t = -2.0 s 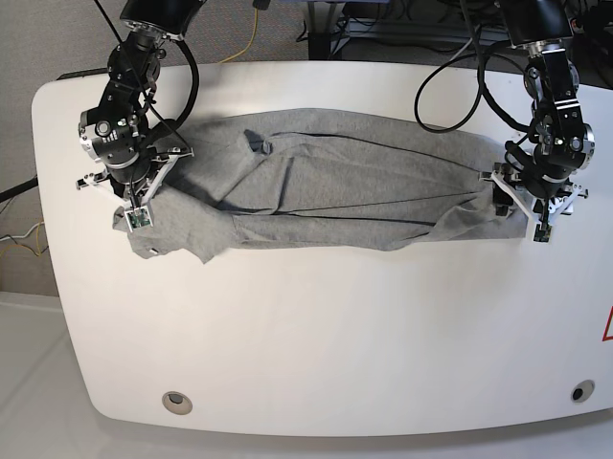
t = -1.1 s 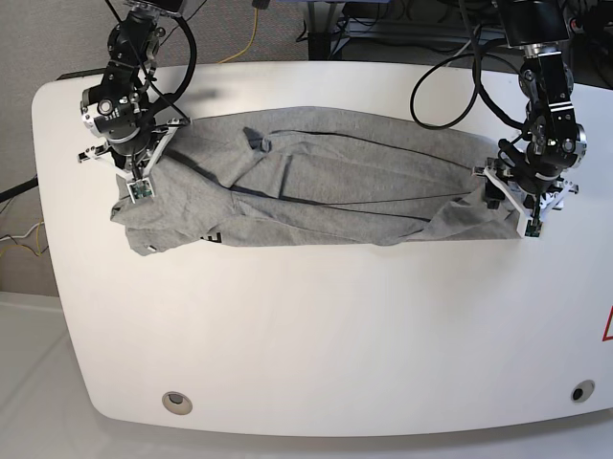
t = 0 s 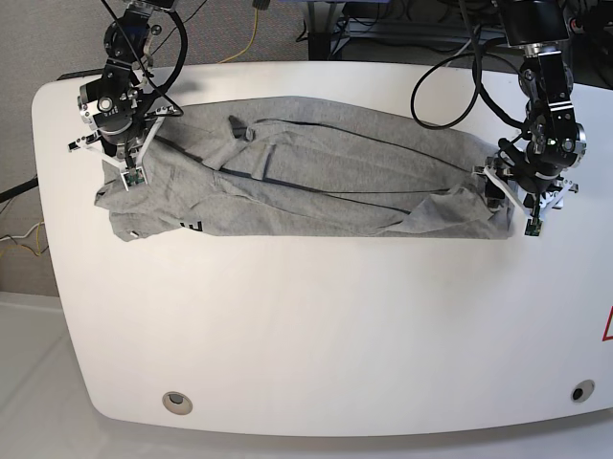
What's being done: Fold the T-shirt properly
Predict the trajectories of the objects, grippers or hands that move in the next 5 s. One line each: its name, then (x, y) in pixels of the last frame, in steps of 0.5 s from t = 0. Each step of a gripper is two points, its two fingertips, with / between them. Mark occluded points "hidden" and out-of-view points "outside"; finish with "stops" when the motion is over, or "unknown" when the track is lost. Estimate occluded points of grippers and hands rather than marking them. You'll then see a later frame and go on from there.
grey T-shirt: (295, 173) (295, 173) (295, 173) (295, 173) (295, 173) (295, 176) (301, 185) (309, 192) (316, 197) stops
robot's left gripper: (524, 214)/(495, 210) (525, 215)/(496, 210) (529, 221)/(500, 216) (545, 238)/(515, 232) (543, 222)/(513, 215) (568, 213)/(538, 208) (585, 214)/(555, 210) (572, 201)/(543, 197) (559, 192)/(531, 189) (543, 202)/(514, 197) (549, 192)/(522, 189)
robot's right gripper: (134, 148)/(132, 148) (130, 164)/(129, 164) (162, 164)/(119, 179) (185, 166)/(142, 184) (204, 170)/(162, 188) (208, 167)/(195, 173) (214, 178)/(211, 179) (226, 190)/(224, 190) (234, 195)/(232, 196) stops

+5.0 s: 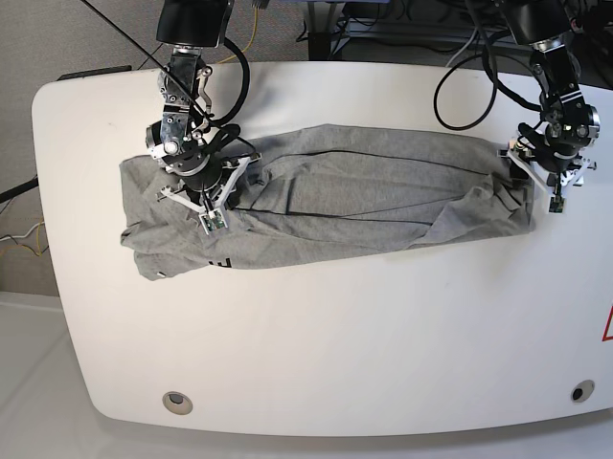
robot's left gripper: (549, 192)/(522, 189) (558, 188)/(530, 186) (563, 194)/(536, 193) (580, 202)/(553, 202) (564, 193)/(541, 196) (562, 197)/(539, 200) (540, 208)/(517, 210) (521, 212)/(499, 215) (511, 213)/(489, 215) (499, 211)/(485, 212) (494, 209)/(490, 210)

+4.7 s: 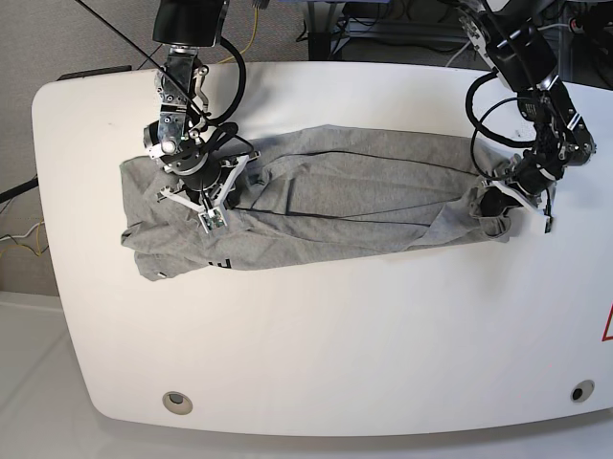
grey T-shirt: (311, 197) (314, 197) (308, 197) (299, 196) (304, 200) (308, 205) (302, 207) (295, 208) (290, 208) (287, 208) (281, 208)
robot's left gripper: (493, 209)/(489, 210) (500, 209)/(495, 209) (489, 215)/(484, 215) (448, 226)/(443, 226) (465, 237)/(460, 237) (483, 250)/(478, 249) (493, 269)/(487, 268) (463, 268)/(457, 267) (448, 271)/(442, 270) (426, 251)/(420, 250) (397, 257)/(391, 255)

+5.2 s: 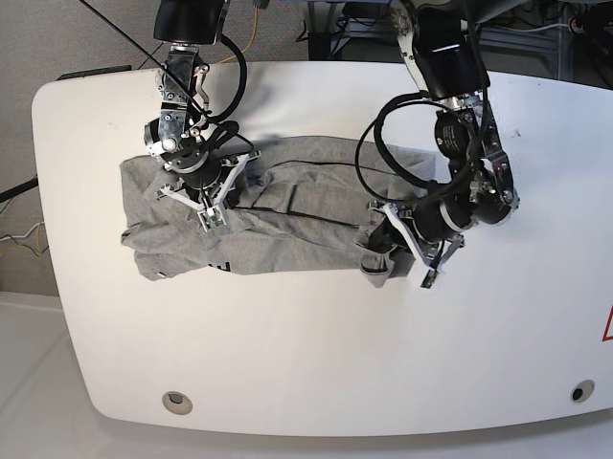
grey T-shirt: (279, 208) (274, 207) (274, 207) (273, 207) (273, 207) (272, 207) (270, 204) (266, 201) (260, 199) (255, 199) (255, 202)
robot's left gripper: (382, 254)/(377, 252) (362, 237)/(357, 235) (361, 235)/(355, 232) (372, 245)/(343, 232) (369, 256)/(340, 243) (389, 251)/(359, 237) (386, 235)/(365, 226) (374, 216)/(373, 216) (384, 202)/(383, 202) (381, 208)/(381, 207) (381, 208)/(380, 208)
robot's right gripper: (234, 193)/(232, 194) (234, 193)/(232, 194) (234, 193)/(232, 194) (234, 193)/(232, 194) (233, 193)/(231, 194) (233, 193)/(231, 194) (226, 192)/(224, 193) (224, 192)/(222, 193) (214, 190)/(212, 191) (210, 196)/(208, 197) (192, 220)/(191, 221)

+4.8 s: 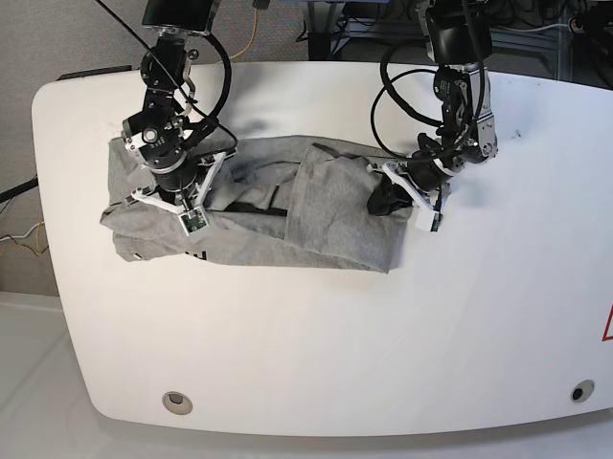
robot's right gripper: (200, 208)/(198, 209) (188, 219)/(183, 221) (209, 213)/(158, 232) (168, 231)/(116, 244) (115, 211)/(70, 203) (112, 209)/(75, 195) (120, 205)/(86, 189) (138, 212)/(104, 195) (150, 212)/(116, 195) (169, 211)/(132, 198) (153, 198)/(150, 197)

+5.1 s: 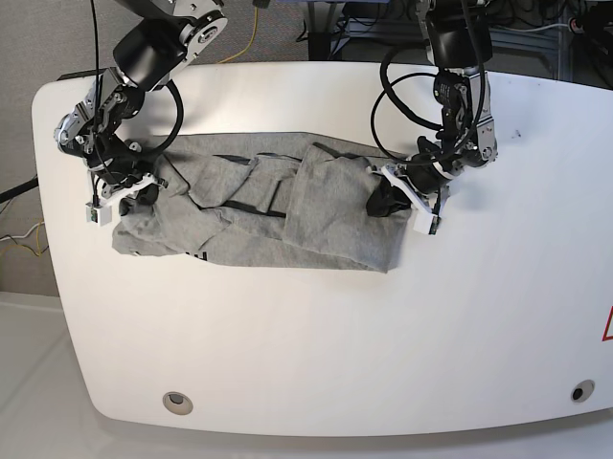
grey T-shirt: (258, 201) (266, 203) (275, 205) (289, 206) (307, 208) (321, 209) (325, 209) (328, 209) (332, 208) (339, 208) (347, 209)
robot's left gripper: (380, 210)/(379, 210) (380, 210)/(380, 210) (380, 210)/(379, 209) (381, 210)/(380, 209) (380, 210)/(380, 209) (380, 210)/(380, 210) (380, 210)/(379, 210) (380, 210)/(379, 209) (380, 210)/(379, 210) (383, 211)/(383, 211) (404, 220)/(403, 220)
robot's right gripper: (154, 198)/(150, 197) (170, 205)/(166, 205) (182, 228)/(178, 228) (219, 236)/(215, 237) (266, 245)/(262, 248) (299, 233)/(294, 236) (317, 229)/(313, 233) (335, 226)/(331, 229) (349, 222)/(346, 225) (350, 217)/(347, 220) (354, 211)/(350, 214)

